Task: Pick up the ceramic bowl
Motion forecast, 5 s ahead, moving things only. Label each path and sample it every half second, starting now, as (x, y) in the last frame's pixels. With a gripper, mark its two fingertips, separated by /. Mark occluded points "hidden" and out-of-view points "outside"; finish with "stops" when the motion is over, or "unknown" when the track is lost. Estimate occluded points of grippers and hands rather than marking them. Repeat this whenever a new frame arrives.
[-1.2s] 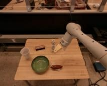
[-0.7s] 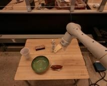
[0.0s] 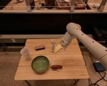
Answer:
green ceramic bowl: (40, 64) (40, 64) (40, 64) (40, 64) (40, 64) (40, 64) (40, 64) (40, 64) (39, 65) (38, 64) (35, 58)
robot's right gripper: (63, 50)/(55, 53) (63, 50)/(55, 53) (63, 50)/(55, 53) (56, 51)/(47, 50) (52, 51)/(43, 47) (51, 55)/(42, 53) (50, 59)/(41, 57) (48, 60)/(41, 59) (47, 61)/(42, 60) (44, 60)/(43, 60) (42, 59)/(42, 58)

